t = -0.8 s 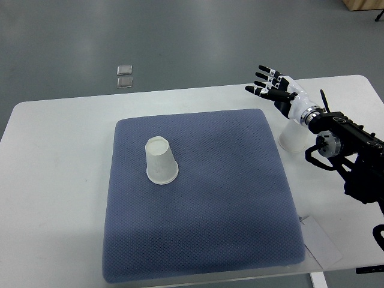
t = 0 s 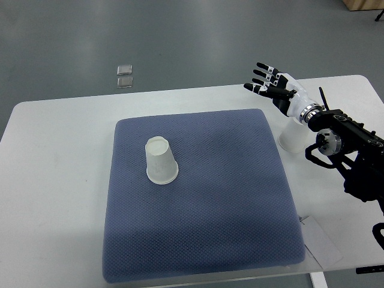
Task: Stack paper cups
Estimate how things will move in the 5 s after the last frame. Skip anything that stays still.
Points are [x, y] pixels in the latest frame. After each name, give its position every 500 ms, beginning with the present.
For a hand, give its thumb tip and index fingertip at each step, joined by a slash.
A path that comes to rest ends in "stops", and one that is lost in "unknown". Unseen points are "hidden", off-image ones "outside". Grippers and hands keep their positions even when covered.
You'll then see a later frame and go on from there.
white paper cup: [295, 132] [295, 132] [295, 132] [295, 132] [295, 132] [295, 132] [295, 132] [295, 132] [296, 132] [297, 114] [238, 69]
five-fingered robot hand: [245, 86]/[257, 64] [252, 83]/[262, 57] [259, 81]/[266, 51] [269, 94]/[265, 61] [283, 126]/[262, 91] [299, 133]/[274, 101] [306, 135]/[282, 105] [303, 136]/[283, 113] [305, 135]/[288, 117] [305, 117]/[290, 100] [250, 71]/[228, 53]

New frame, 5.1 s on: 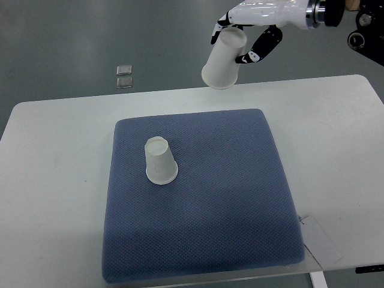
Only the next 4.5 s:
white paper cup: [224, 59] [182, 104] [156, 130] [156, 135] [159, 148] [161, 156] stops
five-fingered robot hand: [236, 61]/[212, 42] [192, 103]/[165, 92] [165, 129]/[136, 121] [165, 130]/[132, 120] [168, 136]/[125, 119] [189, 125]/[152, 101] [236, 91]/[228, 60] [262, 73]/[272, 41] [259, 80]/[270, 56] [257, 85]/[269, 65]

